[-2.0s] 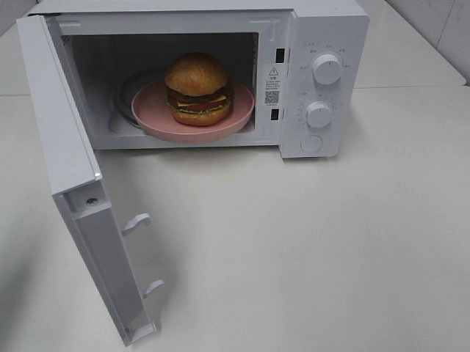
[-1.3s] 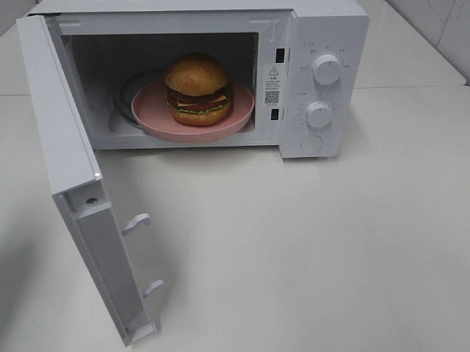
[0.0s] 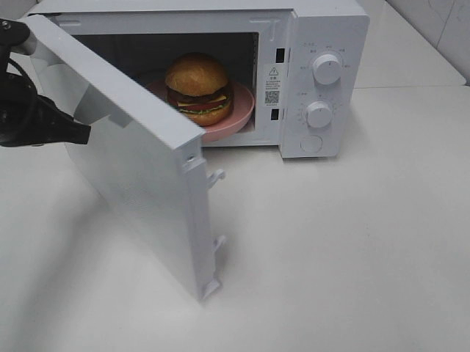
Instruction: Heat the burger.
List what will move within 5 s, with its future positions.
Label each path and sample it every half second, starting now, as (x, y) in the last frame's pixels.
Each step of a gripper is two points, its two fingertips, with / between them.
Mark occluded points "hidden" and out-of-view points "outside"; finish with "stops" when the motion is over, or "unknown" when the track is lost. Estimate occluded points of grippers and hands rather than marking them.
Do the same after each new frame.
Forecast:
white microwave door: (131, 150) (147, 126) (163, 103) (167, 92) stops
left gripper: (88, 136)/(86, 131) (130, 126)/(128, 122) (172, 116)/(170, 112) (218, 116)/(215, 113) (248, 121)/(245, 117) (270, 119)/(267, 115) (275, 120)/(272, 116) (270, 113)/(267, 110) (237, 104)/(241, 98) (174, 99)/(195, 85) outside

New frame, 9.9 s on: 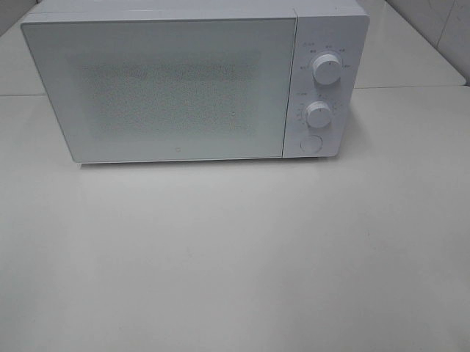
right gripper: outside outside outside (433, 118)/(457, 117) (388, 108)/(421, 108) (349, 129)/(381, 124) (314, 113)/(349, 116) (292, 122)/(329, 123) (303, 110)/(341, 112) (300, 117)/(338, 118) (292, 120)/(331, 121)

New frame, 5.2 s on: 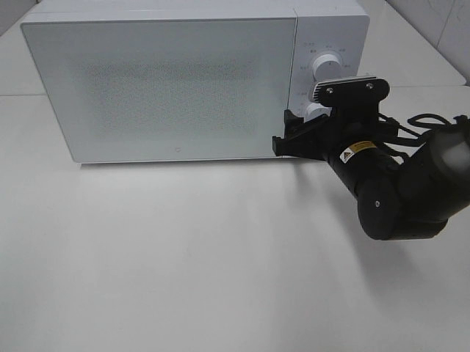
right gripper: (288, 118)/(326, 119) (291, 122)/(330, 123) (294, 125)/(332, 125) (294, 125)/(332, 125) (294, 126)/(332, 126) (297, 134)/(335, 133) (298, 129)/(337, 128) (299, 121)/(337, 120) (300, 112)/(338, 112) (299, 115)/(337, 114) (298, 119)/(336, 118)

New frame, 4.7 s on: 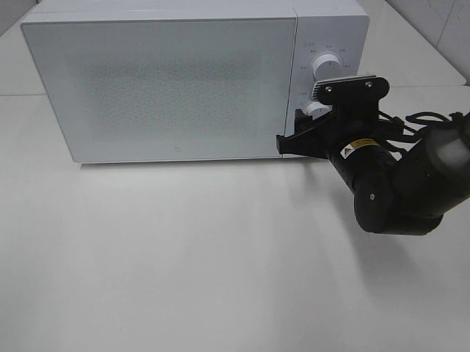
right gripper: (298, 117)/(336, 116) (297, 120)/(336, 119) (303, 120)/(331, 118) (306, 119)/(330, 118) (308, 113)/(328, 122) (316, 105)/(319, 128) (319, 104)/(317, 130) (321, 99)/(320, 135) (314, 111)/(318, 144) (302, 136)/(313, 155) (290, 160)/(309, 166)

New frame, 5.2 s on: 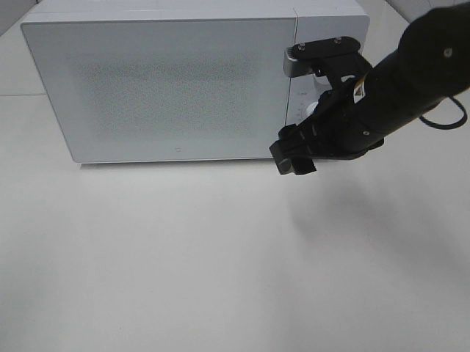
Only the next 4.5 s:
right gripper: (285, 170)/(307, 171) (389, 163)/(410, 150) outside outside outside outside outside outside outside outside

